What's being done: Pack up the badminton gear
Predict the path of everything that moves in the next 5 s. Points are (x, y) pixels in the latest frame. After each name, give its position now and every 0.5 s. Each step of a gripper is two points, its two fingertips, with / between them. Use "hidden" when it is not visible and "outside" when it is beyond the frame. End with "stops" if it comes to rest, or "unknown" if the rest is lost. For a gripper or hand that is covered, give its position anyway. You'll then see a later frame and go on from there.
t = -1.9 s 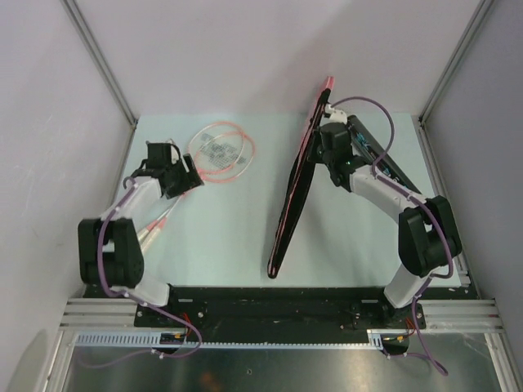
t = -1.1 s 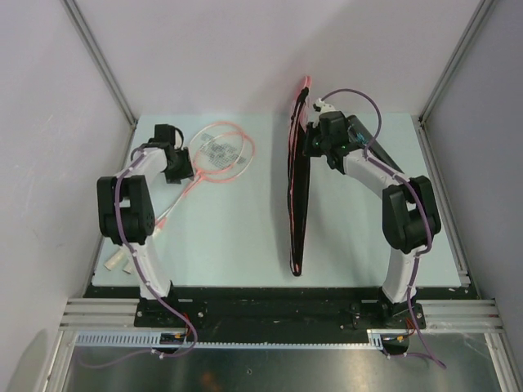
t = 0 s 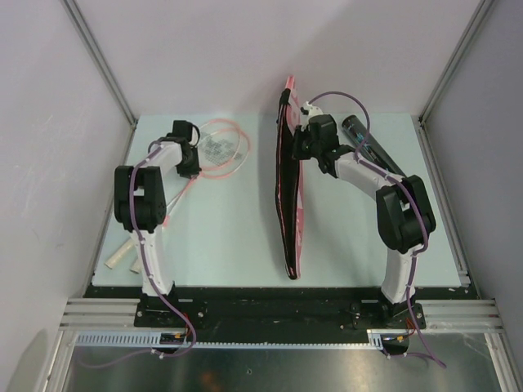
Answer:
pink badminton racket: (185, 194) (196, 197) (196, 197) (197, 196) (205, 187) (229, 160) (234, 157) (234, 159) (230, 157) (228, 158) (225, 176)
robot's left gripper: (192, 177)/(195, 177) (191, 182)/(209, 180) (189, 196)/(203, 192) (195, 199)/(201, 198) (202, 188)/(202, 188) (240, 183)/(240, 183) (251, 184)/(251, 184) (233, 177)/(233, 177) (221, 173)/(221, 173) (215, 174)/(215, 174) (220, 185)/(220, 185)
robot's right gripper: (288, 150)/(288, 150) (288, 151)/(288, 151) (288, 153)/(288, 153) (288, 155)/(288, 155) (288, 155)/(288, 155) (283, 153)/(283, 153) (289, 148)/(289, 148) (300, 147)/(300, 147) (308, 144)/(308, 144) (302, 146)/(302, 146) (301, 143)/(301, 143)

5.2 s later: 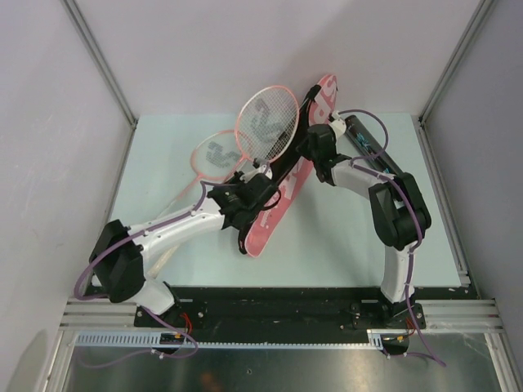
pink and black racket bag: (288, 167) (286, 167) (284, 172) (284, 177) (285, 178) (286, 181) (288, 182) stops
pink badminton racket: (224, 181) (229, 185) (236, 189) (252, 177) (262, 173) (271, 171) (279, 171) (284, 181) (287, 184) (288, 184) (291, 186)
robot's left gripper: (218, 188)/(218, 188) (223, 193)/(223, 193) (229, 192)/(229, 192) (260, 182)/(260, 182) (273, 169)/(273, 169) (277, 173)/(277, 173) (285, 163)/(285, 163) (287, 165)/(298, 166) (279, 181)/(290, 184) (277, 220)/(289, 225) (272, 223)/(284, 228)
robot's right gripper: (301, 142)/(301, 142) (300, 140)/(300, 140) (292, 148)/(292, 148) (290, 151)/(290, 151) (290, 153)/(290, 153) (291, 156)/(291, 156) (291, 154)/(291, 154) (294, 156)/(294, 156) (299, 156)/(299, 156) stops

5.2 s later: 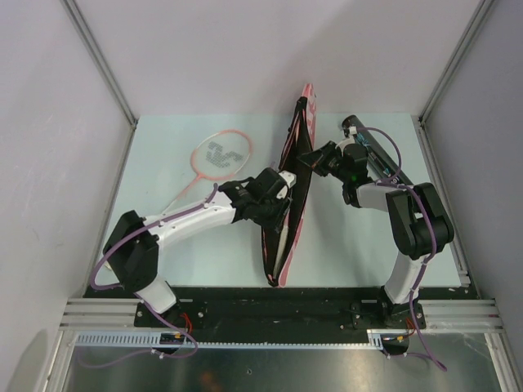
pink and black racket bag: (290, 185) (293, 188) (297, 191) (296, 191) (297, 191) (294, 192) (292, 192) (291, 192) (290, 191) (293, 187) (295, 175)
pink badminton racket: (292, 187) (294, 189) (297, 191) (297, 192) (297, 192) (296, 193) (294, 194) (293, 194) (293, 193) (294, 189) (295, 176)
pink badminton racket: (179, 198) (179, 198) (179, 198) (179, 198) (184, 198) (214, 208) (227, 212) (231, 206) (236, 189) (244, 174) (243, 169)
robot's left gripper: (271, 223)/(282, 228) (250, 189)/(269, 194) (186, 186)/(206, 181) (182, 181)/(200, 179) (191, 187)/(196, 186) (218, 192)/(220, 191) (231, 204)/(243, 203) (229, 212)/(229, 212) (234, 184)/(234, 184) (246, 186)/(246, 186) (238, 186)/(238, 186)
robot's right gripper: (299, 157)/(299, 157) (305, 158)/(305, 158) (307, 159)/(307, 159) (305, 160)/(305, 160) (305, 160)/(305, 160) (301, 162)/(301, 162) (300, 162)/(300, 162) (299, 163)/(299, 163) (300, 162)/(300, 162) (301, 157)/(301, 157) (311, 146)/(311, 146)

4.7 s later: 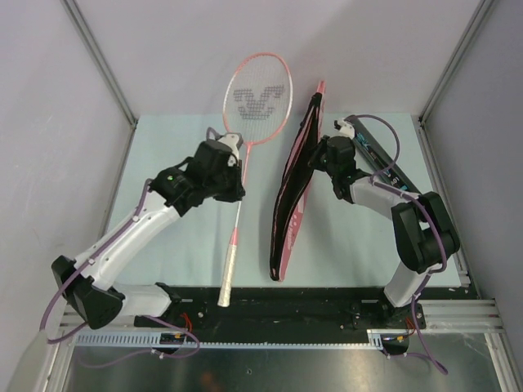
pink and black racket bag: (297, 182) (293, 168) (289, 166) (289, 166) (291, 167) (287, 169) (285, 171) (287, 170) (282, 174) (283, 176) (283, 179)
pink badminton racket: (297, 184) (293, 169) (289, 167) (289, 168) (291, 169) (287, 171) (285, 172) (287, 172) (282, 176) (283, 178) (284, 181)
pink badminton racket: (244, 176) (241, 162) (238, 173) (231, 180) (233, 184) (239, 182) (243, 187) (255, 192) (260, 195) (267, 193) (275, 191)
robot's left gripper: (243, 192)/(243, 192) (233, 181)/(233, 181) (227, 186)/(227, 186) (220, 191)/(220, 191) (228, 196)/(228, 196) (234, 189)/(234, 189) (240, 194)/(240, 194) (258, 196)/(258, 196) (269, 193)/(269, 193) (282, 169)/(282, 169) (290, 170)/(295, 172)
robot's right gripper: (309, 153)/(309, 153) (304, 140)/(304, 140) (298, 139)/(298, 139) (299, 140)/(299, 140) (302, 140)/(302, 140) (297, 144)/(297, 144) (296, 143)/(296, 143) (297, 141)/(297, 141) (294, 146)/(294, 146) (291, 151)/(291, 151) (297, 152)/(297, 152)

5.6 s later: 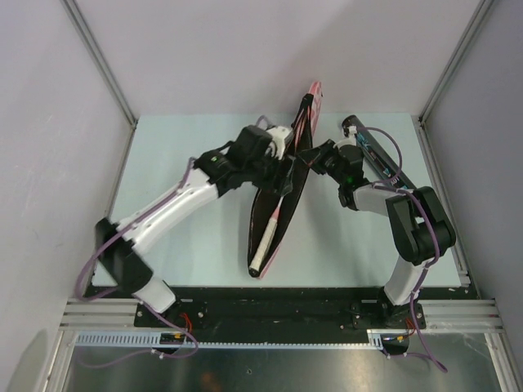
pink and black racket bag: (284, 181) (285, 181) (286, 181) (291, 181) (302, 184) (303, 185) (302, 186) (301, 188) (297, 189) (295, 189) (295, 185)
pink badminton racket: (285, 183) (286, 183) (287, 182) (291, 184) (300, 188) (301, 190) (299, 192) (297, 194) (295, 195) (293, 194) (293, 189)
pink badminton racket: (283, 188) (284, 188) (285, 187) (290, 188) (301, 192) (302, 193) (304, 194) (302, 196) (299, 197) (297, 197) (295, 192)
black shuttlecock tube: (382, 159) (382, 159) (382, 159) (382, 160) (382, 161) (383, 161) (385, 160) (388, 158) (397, 155) stops
robot's left gripper: (272, 179)/(291, 188) (250, 234)/(267, 243) (264, 235)/(264, 235) (264, 231)/(264, 231) (264, 227)/(264, 227) (266, 227)/(266, 227) (268, 228)/(268, 228) (268, 229)/(268, 229) (268, 227)/(268, 227) (264, 229)/(264, 229) (263, 229)/(263, 229)
robot's right gripper: (298, 153)/(298, 153) (298, 154)/(298, 154) (297, 157)/(299, 158) (273, 207)/(284, 207) (272, 238)/(289, 234) (278, 227)/(289, 225) (298, 228)/(311, 232) (299, 227)/(311, 232) (302, 213)/(307, 220) (331, 187)/(342, 198) (310, 190)/(312, 192)

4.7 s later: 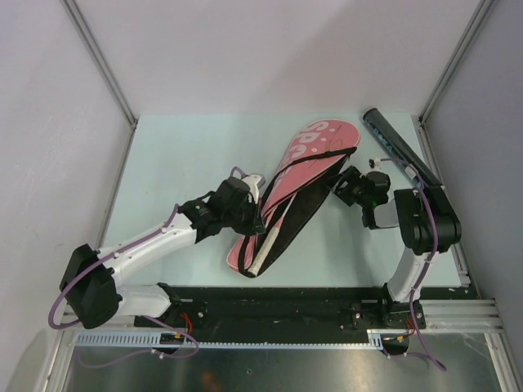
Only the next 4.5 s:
pink and black racket bag: (295, 189) (294, 182) (290, 183) (282, 189) (278, 194) (278, 197) (277, 203) stops
pink badminton racket: (293, 194) (293, 185) (289, 184) (282, 191) (277, 195) (278, 196) hidden hidden hidden hidden
pink badminton racket: (297, 197) (294, 187) (289, 186) (282, 192) (277, 196) (277, 199) (276, 204) stops
robot's left gripper: (265, 229)/(265, 229) (256, 235)/(256, 235) (257, 237)/(257, 237) (252, 234)/(264, 236) (268, 198)/(292, 209) (271, 201)/(271, 201) (271, 213)/(271, 213) (272, 216)/(272, 216) stops
robot's right gripper: (323, 181)/(333, 190) (310, 176)/(310, 176) (301, 170)/(301, 170) (295, 172)/(295, 172) (292, 171)/(292, 171) (293, 156)/(305, 165) (333, 141)/(340, 142) (327, 150)/(334, 149) stops

